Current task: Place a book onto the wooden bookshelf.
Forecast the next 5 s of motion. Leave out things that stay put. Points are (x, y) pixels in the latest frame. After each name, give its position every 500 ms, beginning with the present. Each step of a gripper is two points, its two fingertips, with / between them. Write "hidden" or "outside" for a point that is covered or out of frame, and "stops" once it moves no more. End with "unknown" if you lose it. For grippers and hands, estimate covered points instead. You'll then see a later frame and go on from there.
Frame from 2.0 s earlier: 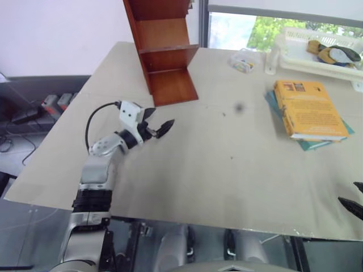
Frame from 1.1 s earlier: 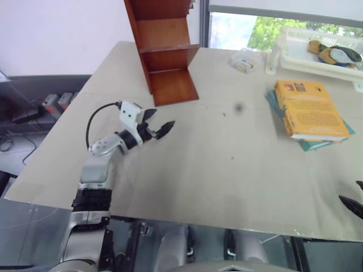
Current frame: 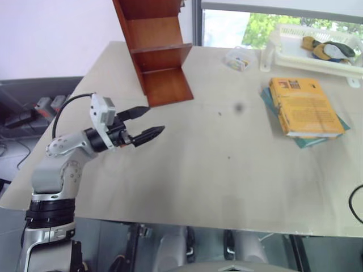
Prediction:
thick yellow book: (306, 108) (304, 107) (299, 105) (293, 104) (288, 103) (288, 103) (287, 103) (284, 100) (276, 107) (271, 121) (269, 135)
teal book: (305, 114) (303, 113) (298, 112) (294, 110) (290, 109) (290, 109) (289, 109) (287, 108) (280, 114) (275, 126) (271, 141)
left gripper: (151, 108)/(165, 126) (148, 112)/(163, 131) (144, 110)/(161, 129) (144, 111)/(161, 130) (143, 112)/(160, 130) (146, 108)/(160, 130) (146, 114)/(158, 136) (143, 114)/(158, 135) (143, 114)/(157, 135) (142, 112)/(156, 134) (145, 110)/(158, 132)
right gripper: outside (351, 110)/(362, 103) (334, 108)/(349, 108) (331, 119)/(349, 121) (327, 139)/(347, 144) (265, 160)/(282, 149) (259, 145)/(279, 135) (252, 141)/(273, 133) (241, 152)/(256, 138) (247, 180)/(255, 159) (260, 205)/(264, 180)

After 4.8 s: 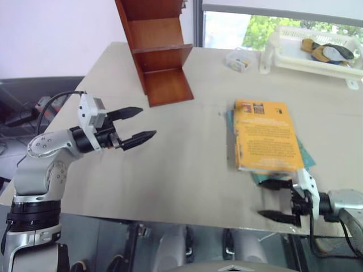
thick yellow book: (267, 137) (272, 131) (272, 131) (269, 131) (267, 130) (260, 131) (253, 132) (245, 133) stops
teal book: (269, 143) (274, 138) (274, 138) (271, 137) (269, 136) (264, 136) (256, 138) (249, 139) stops
left gripper: (143, 109)/(157, 131) (147, 110)/(160, 133) (151, 110)/(163, 132) (150, 111)/(162, 133) (149, 112)/(161, 134) (149, 111)/(161, 133) (149, 111)/(161, 133) (149, 110)/(161, 133) (155, 111)/(166, 133) (166, 112)/(176, 130) (180, 113)/(190, 124)
right gripper: (258, 212)/(259, 184) (263, 196)/(273, 176) (311, 185)/(328, 173) (305, 156)/(323, 146) (299, 128)/(318, 120) (295, 121)/(315, 113) (301, 116)/(323, 108) (307, 111)/(331, 104) (319, 127)/(343, 120) (317, 133)/(341, 124) (298, 131)/(321, 120)

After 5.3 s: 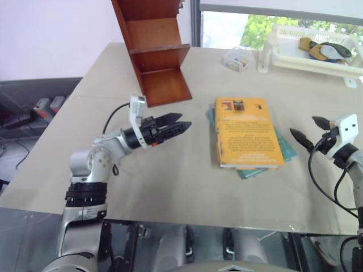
thick yellow book: (248, 133) (248, 133) (244, 133) (237, 133) (232, 133) (232, 133) (233, 133) (238, 134) (239, 132) (240, 115) (250, 43)
left gripper: (183, 114)/(192, 123) (183, 130)/(189, 133) (179, 132)/(186, 139) (168, 124)/(175, 140) (168, 128)/(175, 143) (178, 127)/(182, 135) (197, 125)/(194, 131) (210, 126)/(207, 137) (219, 129)/(215, 139) (223, 120)/(218, 128) (236, 58)/(228, 72)
right gripper: (290, 128)/(312, 117) (277, 125)/(297, 112) (265, 120)/(281, 106) (258, 121)/(271, 106) (256, 119)/(269, 104) (278, 133)/(294, 116) (295, 165)/(310, 145) (295, 176)/(311, 154) (297, 176)/(312, 154) (307, 172)/(320, 150) (337, 143)/(345, 126)

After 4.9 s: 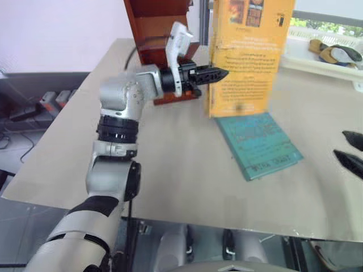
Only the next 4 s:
thick yellow book: (247, 52) (261, 5) (243, 7) (194, 11) (181, 20) (175, 31) (183, 35) (176, 37) (176, 37)
left gripper: (229, 72)/(221, 84) (262, 0)/(255, 23) (237, 0)/(232, 19) (196, 0)/(191, 23) (184, 8)/(181, 29) (180, 19)/(176, 41) (173, 17)/(170, 43) (154, 14)/(151, 69) (149, 106)/(167, 128)
right gripper: (333, 150)/(342, 132) (356, 114)/(355, 101) outside (355, 83)/(355, 75) (349, 80)/(348, 72) (349, 80)/(348, 72) (349, 80)/(348, 72) (352, 88)/(349, 80) (337, 138)/(340, 126)

